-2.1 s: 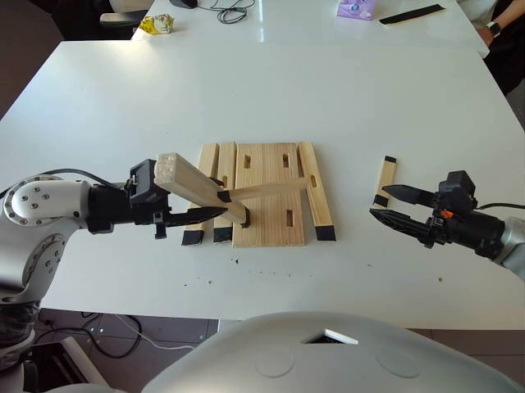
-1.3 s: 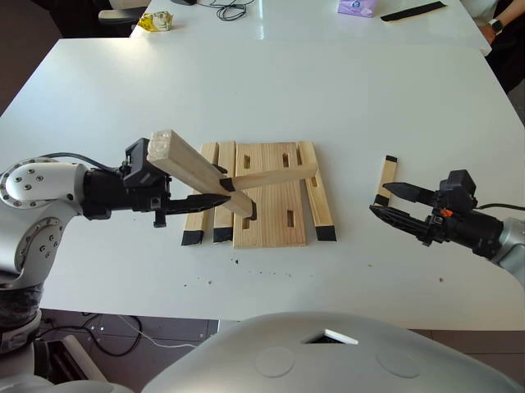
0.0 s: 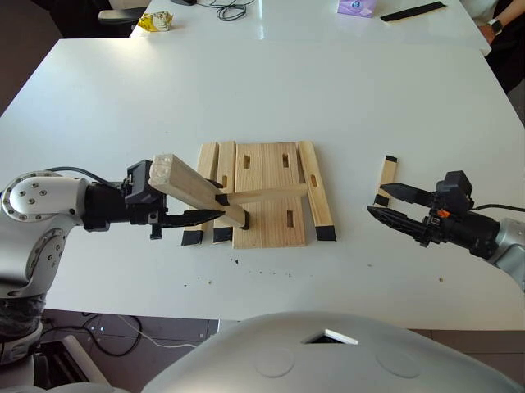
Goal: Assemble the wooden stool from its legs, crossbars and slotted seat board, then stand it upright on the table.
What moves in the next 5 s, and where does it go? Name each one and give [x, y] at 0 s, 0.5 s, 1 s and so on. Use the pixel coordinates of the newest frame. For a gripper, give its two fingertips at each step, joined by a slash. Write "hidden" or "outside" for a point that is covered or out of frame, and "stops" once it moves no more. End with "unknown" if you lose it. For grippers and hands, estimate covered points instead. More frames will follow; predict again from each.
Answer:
wooden stool leg: [199, 192] [197, 193] [193, 193] [198, 197] [208, 201] [213, 200] stops
short wooden crossbar: [262, 195] [259, 197] [254, 200] [258, 206] [264, 206] [268, 202] stops
slotted wooden seat board: [268, 194] [265, 195] [258, 197] [258, 197] [263, 197] [267, 194] stops
wooden stool leg: [201, 193] [200, 194] [196, 194] [194, 194] [194, 195] [193, 195] [193, 195] [193, 195] [193, 195] [189, 195] [187, 195]
wooden stool leg: [225, 192] [222, 192] [214, 192] [212, 192] [212, 193] [211, 194] [211, 194] [211, 194] [212, 194] [216, 194] [218, 194]
left gripper: [226, 213]/[223, 187] [223, 214]/[221, 188] [218, 215]/[217, 189] [222, 219]/[222, 193] [231, 221]/[230, 195] [238, 225]/[223, 198] [226, 225]/[210, 193] [210, 226]/[194, 197] [204, 225]/[188, 199] [195, 231]/[179, 205] [193, 230]/[175, 210]
right gripper: [367, 208]/[380, 186] [366, 209]/[378, 187] [364, 210]/[377, 189] [362, 209]/[375, 188] [359, 211]/[371, 188] [358, 213]/[369, 190] [359, 218]/[370, 195] [363, 225]/[378, 204] [363, 226]/[380, 205] [362, 226]/[378, 205] [358, 225]/[373, 205]

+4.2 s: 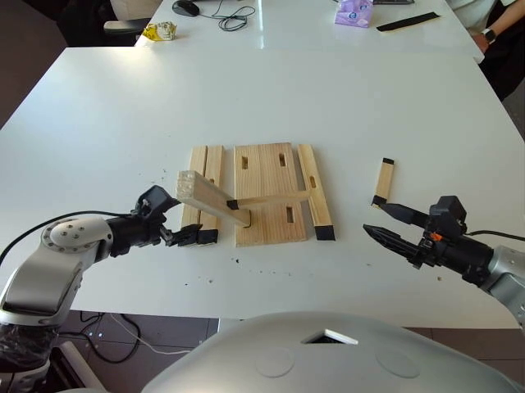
wooden stool leg: [193, 195] [187, 195] [187, 195] [188, 195] [186, 194] [231, 135] [276, 77] [315, 32] [334, 47] [346, 58] [348, 64]
left gripper: [203, 225]/[187, 199] [189, 234]/[174, 210] [196, 227]/[176, 210] [201, 208]/[180, 196] [194, 205]/[180, 196] [233, 157]/[218, 142] [273, 109]/[255, 88] [307, 75]/[287, 49] [319, 96]/[301, 67] [327, 112]/[311, 80] [329, 118]/[314, 85]
right gripper: [363, 225]/[380, 205] [362, 226]/[377, 205] [356, 225]/[371, 205] [354, 223]/[370, 204] [355, 221]/[371, 201] [368, 159]/[379, 135] [380, 98]/[387, 68] [385, 51]/[390, 18] [363, 66]/[370, 36] [348, 75]/[353, 48] [344, 77]/[343, 51]

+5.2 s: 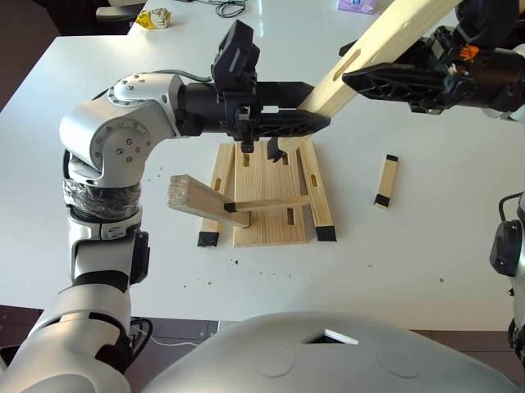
wooden stool leg: [349, 66] [348, 69] [385, 100] [409, 130] [384, 156] [358, 181] [347, 198] [350, 197] [353, 190] [351, 191] [346, 195]
left gripper: [331, 121]/[316, 88] [332, 120]/[317, 88] [264, 145]/[246, 108] [209, 169]/[192, 128] [210, 189]/[201, 146] [211, 209]/[210, 164] [213, 218]/[218, 172] [219, 220]/[223, 174] [224, 225]/[226, 179] [228, 234]/[230, 188] [231, 234]/[229, 188]
right gripper: [342, 78]/[339, 52] [339, 84]/[338, 56] [360, 119]/[363, 93] [373, 153]/[378, 127] [350, 176]/[356, 150] [327, 199]/[334, 174] [318, 216]/[322, 190] [320, 215]/[323, 189] [324, 209]/[327, 183] [322, 210]/[326, 184] [317, 214]/[322, 188]

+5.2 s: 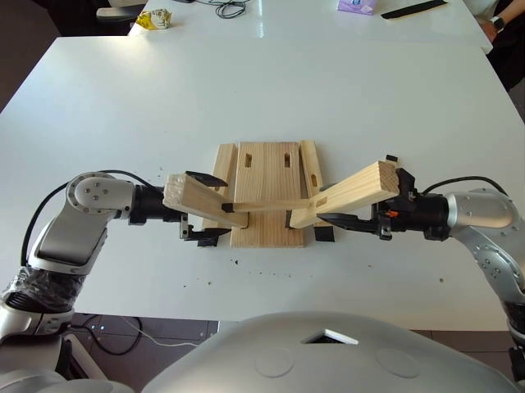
wooden stool leg: [206, 201] [208, 196] [210, 190] [214, 192] [214, 192] [214, 192] [212, 193] [212, 196] [210, 194] [209, 191] [209, 190]
short wooden crossbar: [267, 205] [267, 199] [268, 193] [273, 196] [273, 196] [273, 196] [272, 197] [273, 202] [270, 200] [268, 197] [267, 195]
wooden stool leg: [344, 196] [342, 192] [341, 188] [349, 188] [358, 176] [350, 183] [347, 189] [347, 193] [341, 189] [338, 184] [336, 180]
right gripper: [316, 214]/[320, 189] [315, 211]/[319, 185] [313, 207]/[317, 182] [322, 207]/[326, 182] [330, 196]/[333, 171] [322, 201]/[326, 176] [320, 210]/[323, 183] [319, 214]/[322, 188] [316, 210]/[317, 186] [314, 205]/[314, 180] [313, 202]/[312, 178]

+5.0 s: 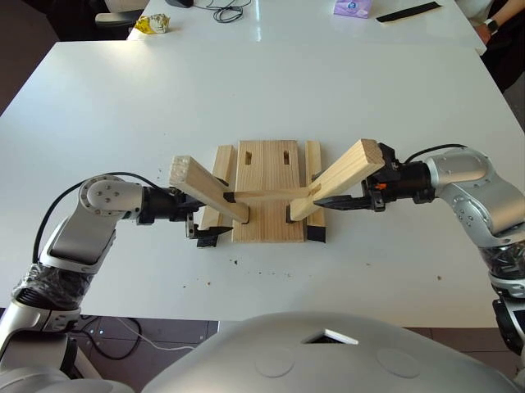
wooden stool leg: [209, 190] [206, 193] [203, 196] [200, 199] [199, 198] [194, 174] [182, 189] [184, 190] [186, 194] [192, 189] [198, 174]
short wooden crossbar: [267, 195] [265, 196] [262, 198] [260, 198] [257, 196] [253, 183] [243, 189] [244, 189] [246, 189] [252, 185] [257, 175]
slotted wooden seat board: [268, 191] [266, 190] [262, 190] [260, 191] [258, 189] [255, 182] [248, 183] [249, 183] [249, 184] [253, 181] [260, 173]
wooden stool leg: [336, 180] [334, 181] [331, 182] [327, 181] [323, 176] [317, 171] [306, 175] [307, 175] [307, 172] [312, 168] [316, 162]
left gripper: [233, 228]/[229, 185] [229, 232]/[227, 188] [225, 234]/[225, 192] [223, 235]/[223, 192] [222, 234]/[221, 190] [217, 214]/[216, 171] [209, 207]/[215, 163] [212, 209]/[223, 166] [213, 212]/[229, 170] [215, 209]/[233, 168] [224, 199]/[231, 161]
right gripper: [313, 202]/[312, 178] [310, 203]/[309, 179] [307, 204]/[305, 179] [304, 204]/[302, 179] [302, 199]/[298, 175] [294, 193]/[293, 170] [285, 198]/[284, 174] [285, 198]/[284, 174] [287, 195]/[284, 172] [290, 192]/[288, 169] [294, 185]/[293, 162]

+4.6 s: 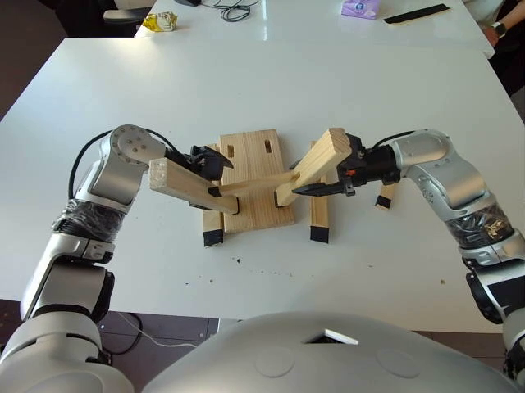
wooden stool leg: [194, 188] [199, 171] [207, 149] [198, 160] [185, 176] [171, 199] [168, 206] [166, 210] [162, 215] [148, 222] [144, 223]
short wooden crossbar: [253, 183] [258, 173] [263, 159] [256, 168] [245, 179] [234, 194] [231, 200] [230, 203] [226, 206] [214, 209] [211, 209]
slotted wooden seat board: [254, 180] [261, 171] [269, 160] [262, 165] [252, 174] [241, 187] [239, 191] [238, 193] [234, 195] [223, 198] [220, 199]
wooden stool leg: [313, 167] [317, 160] [320, 152] [313, 159] [305, 169] [298, 181] [296, 185] [295, 186] [291, 186] [278, 184] [275, 186]
wooden stool leg: [212, 194] [212, 194] [211, 194] [208, 196] [207, 196] [198, 198] [196, 199] [195, 200] [190, 201] [178, 205] [176, 205]
left gripper: [216, 208]/[234, 168] [226, 197]/[230, 159] [233, 179]/[232, 143] [224, 179]/[230, 139] [229, 158]/[232, 113] [257, 155]/[259, 108] [260, 173]/[268, 126] [253, 194]/[266, 147] [253, 195]/[266, 148] [252, 195]/[263, 148] [246, 190]/[256, 146]
right gripper: [291, 191]/[290, 168] [295, 183]/[294, 160] [297, 174]/[300, 152] [291, 181]/[293, 159] [284, 192]/[284, 169] [276, 205]/[274, 180] [275, 209]/[271, 183] [274, 210]/[270, 185] [271, 210]/[266, 185] [259, 211]/[254, 186] [256, 212]/[251, 187]

